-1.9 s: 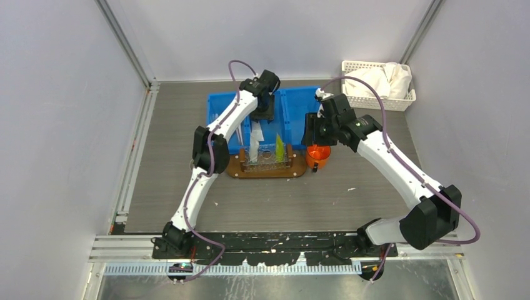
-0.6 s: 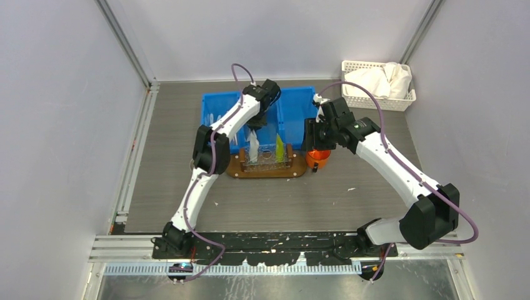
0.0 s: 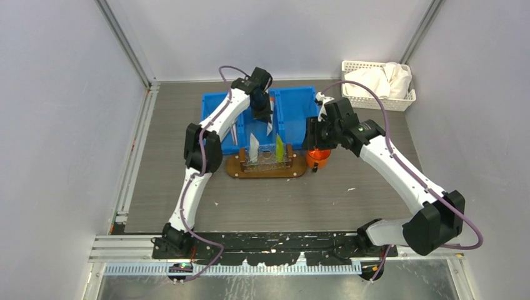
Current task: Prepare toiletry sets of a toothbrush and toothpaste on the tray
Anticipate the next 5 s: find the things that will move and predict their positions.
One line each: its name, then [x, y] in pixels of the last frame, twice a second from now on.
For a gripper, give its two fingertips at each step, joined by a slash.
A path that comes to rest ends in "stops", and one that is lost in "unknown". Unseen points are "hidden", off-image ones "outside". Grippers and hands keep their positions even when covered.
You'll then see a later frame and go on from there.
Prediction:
white toothpaste tube with orange cap: [271, 116] [259, 87] [252, 69] [243, 99] [243, 106] [252, 108] [254, 108] [255, 107] [257, 107] [260, 106] [263, 105]
robot's left gripper: [269, 121]/[270, 121] [261, 94]/[262, 94] [254, 77]/[255, 76] [245, 104]/[246, 102] [244, 112]/[244, 110] [255, 115]/[255, 113] [256, 115]/[257, 113] [258, 116]/[258, 114] [260, 116]/[261, 114] [266, 114]/[267, 110] [261, 106]/[266, 94]
robot's right gripper: [304, 146]/[315, 145] [306, 141]/[316, 140] [280, 139]/[291, 131] [265, 120]/[276, 111] [257, 107]/[268, 98] [252, 124]/[260, 115] [258, 123]/[264, 117] [260, 121]/[264, 118] [264, 120]/[265, 120] [270, 119]/[270, 119] [273, 116]/[273, 115]

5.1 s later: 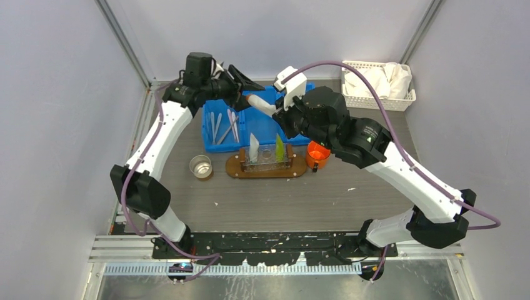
white toothpaste tube with orange cap: [263, 105] [267, 115] [272, 127] [270, 137] [269, 143] stops
robot's left gripper: [258, 101]/[263, 89] [222, 98]/[230, 88] [212, 114]/[221, 107] [213, 119]/[221, 113] [213, 122]/[222, 116] [214, 123]/[222, 117] stops
robot's right gripper: [274, 115]/[274, 114] [294, 104]/[294, 104] [278, 131]/[278, 131] [276, 141]/[276, 141] [274, 144]/[274, 144] [273, 144]/[273, 144] [269, 145]/[269, 145] [271, 144]/[271, 144] stops

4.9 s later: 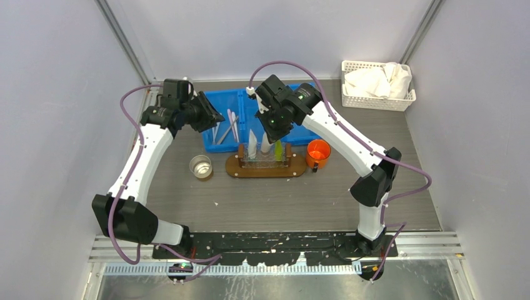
robot's left gripper: [217, 124]/[224, 119] [218, 124]/[224, 120] [219, 125]/[225, 120] [220, 125]/[226, 121] [221, 126]/[227, 121] [218, 128]/[229, 121] [216, 120]/[220, 118] [219, 126]/[225, 125] [222, 129]/[227, 129] [223, 128]/[224, 128] [226, 123]/[227, 123]
robot's right gripper: [271, 141]/[271, 141] [272, 142]/[272, 142] [271, 144]/[272, 144] [269, 144]/[269, 144] [266, 142]/[268, 140] [261, 142]/[276, 134] [284, 119]/[301, 111] [284, 147]/[299, 141] [280, 149]/[294, 142] stops

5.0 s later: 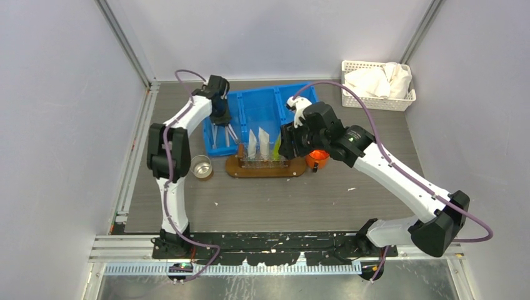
white toothbrush: [227, 130] [231, 98] [252, 123] [264, 145] [262, 139] [214, 134] hidden hidden hidden hidden hidden
robot's left gripper: [226, 125]/[227, 125] [226, 90]/[227, 89] [255, 115]/[256, 115] [269, 147]/[269, 147] [264, 137]/[265, 137] [212, 130]/[214, 130] [189, 141]/[191, 141] [192, 140]/[194, 140] [194, 146]/[195, 145] [192, 150]/[195, 148] [201, 128]/[208, 127]
robot's right gripper: [280, 151]/[292, 145] [284, 151]/[297, 146] [277, 145]/[289, 138] [272, 119]/[281, 115] [284, 114]/[295, 113] [285, 125]/[298, 124] [279, 135]/[292, 133] [278, 143]/[290, 141] stops

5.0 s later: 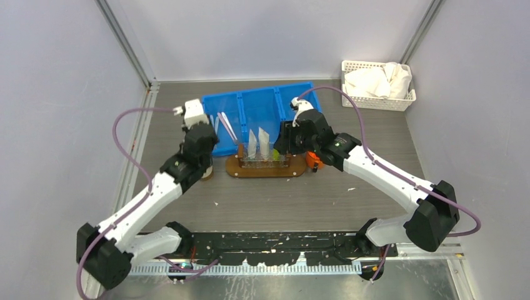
pink toothbrush: [227, 128] [227, 128] [227, 128] [229, 129] [229, 129] [228, 128] [228, 128] [227, 128] [227, 124] [231, 103] [235, 104]
robot's left gripper: [202, 127]/[209, 125] [226, 119]/[227, 119] [224, 126]/[228, 125] [224, 131]/[227, 131] [224, 129]/[227, 128] [227, 122]/[230, 121] [225, 123]/[228, 122] [223, 123]/[226, 123] [226, 123]/[227, 122] [225, 90]/[226, 89] [238, 101]/[239, 100]
robot's right gripper: [275, 146]/[287, 144] [281, 151]/[293, 149] [282, 156]/[294, 153] [285, 158]/[297, 156] [286, 161]/[298, 158] [288, 160]/[300, 157] [290, 163]/[302, 161] [290, 164]/[302, 162] [290, 164]/[302, 162] [291, 162]/[302, 160] [298, 149]/[309, 145]

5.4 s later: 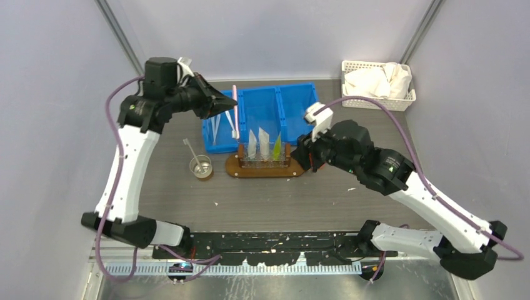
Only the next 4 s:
pink toothbrush: [235, 111] [236, 146] [232, 173] [228, 191] [228, 200] [230, 202] [232, 201] [253, 188] [337, 135]
robot's left gripper: [235, 104]/[236, 103] [238, 140]/[238, 139] [236, 167]/[237, 166] [232, 188]/[233, 187] [235, 192]/[235, 191] [235, 202]/[236, 201] [238, 199]/[239, 197] [247, 177]/[258, 162] [233, 140]/[246, 129]
robot's right gripper: [291, 154]/[301, 145] [267, 180]/[278, 165] [251, 207]/[261, 190] [234, 219]/[243, 199] [227, 221]/[233, 204] [222, 208]/[226, 199] [225, 201]/[226, 199] [247, 184]/[249, 182] [343, 126]/[345, 125]

